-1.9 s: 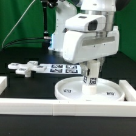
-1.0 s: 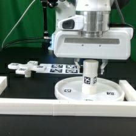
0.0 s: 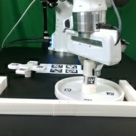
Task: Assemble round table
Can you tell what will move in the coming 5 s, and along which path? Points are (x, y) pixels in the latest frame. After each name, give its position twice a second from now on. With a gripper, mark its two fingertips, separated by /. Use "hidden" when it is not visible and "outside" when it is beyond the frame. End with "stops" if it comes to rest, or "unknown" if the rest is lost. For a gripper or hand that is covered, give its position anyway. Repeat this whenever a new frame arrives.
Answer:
gripper: (86, 71)/(95, 75) (88, 71)/(95, 75) (85, 71)/(102, 75) (86, 70)/(107, 73) (84, 50)/(106, 51) (82, 52)/(104, 52) (74, 54)/(96, 52) (56, 54)/(76, 53) (52, 54)/(71, 53) (30, 57)/(48, 55) (26, 58)/(44, 56)

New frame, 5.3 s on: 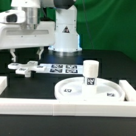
white cross-shaped table base: (27, 68) (27, 68) (27, 68) (27, 68) (27, 68) (27, 68) (33, 66) (53, 56) (71, 51) (87, 52) (93, 47)
gripper: (18, 61)/(36, 59) (14, 66)/(32, 63) (19, 67)/(36, 64) (19, 68)/(36, 65) (18, 69)/(35, 65) (18, 70)/(35, 66) (22, 70)/(34, 67) (38, 62)/(50, 60) (64, 48)/(77, 46) (79, 52)/(94, 52) (81, 50)/(96, 49)

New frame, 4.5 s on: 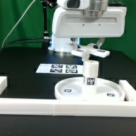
white cross-shaped table base: (87, 52) (93, 47) (95, 46) (93, 50) (93, 54) (93, 57) (92, 58) stops
gripper: (79, 52)/(94, 52) (81, 50)/(96, 49) (86, 47)/(102, 46) (85, 50)/(99, 49) (85, 53)/(100, 52) (84, 58)/(98, 57) (84, 59)/(99, 58) (84, 59)/(99, 58) (84, 59)/(99, 58) (83, 58)/(100, 59) (87, 58)/(99, 60)

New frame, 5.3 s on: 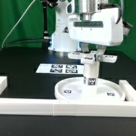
gripper: (88, 58)/(97, 60) (91, 58)/(94, 61) (92, 58)/(92, 61) (94, 47)/(98, 49) (91, 53)/(103, 57) (90, 51)/(111, 53) (87, 46)/(110, 46) (85, 47)/(110, 45) (89, 48)/(110, 45) (91, 49)/(104, 45) (91, 50)/(97, 45)

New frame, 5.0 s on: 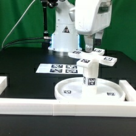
white cross-shaped table base: (92, 58) (92, 58) (92, 58) (92, 58) (92, 58) (92, 58) (91, 59) (90, 59) (89, 59) (90, 59) (91, 59)
gripper: (91, 50)/(97, 45) (97, 51)/(92, 46) (98, 52)/(88, 46) (97, 55)/(87, 49) (95, 58)/(86, 52) (95, 61)/(86, 55) (94, 61)/(86, 55) (92, 60)/(87, 55) (90, 60)/(88, 56) (87, 59)/(92, 56) (84, 58)/(96, 57)

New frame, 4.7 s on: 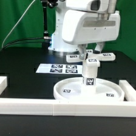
gripper: (85, 59)/(94, 57) (84, 58)/(97, 58) (83, 57)/(99, 58) (84, 56)/(100, 59) (87, 56)/(98, 60) (90, 56)/(96, 60) (90, 56)/(98, 61) (90, 51)/(102, 55) (86, 51)/(108, 53) (84, 52)/(108, 53) (84, 54)/(107, 52)

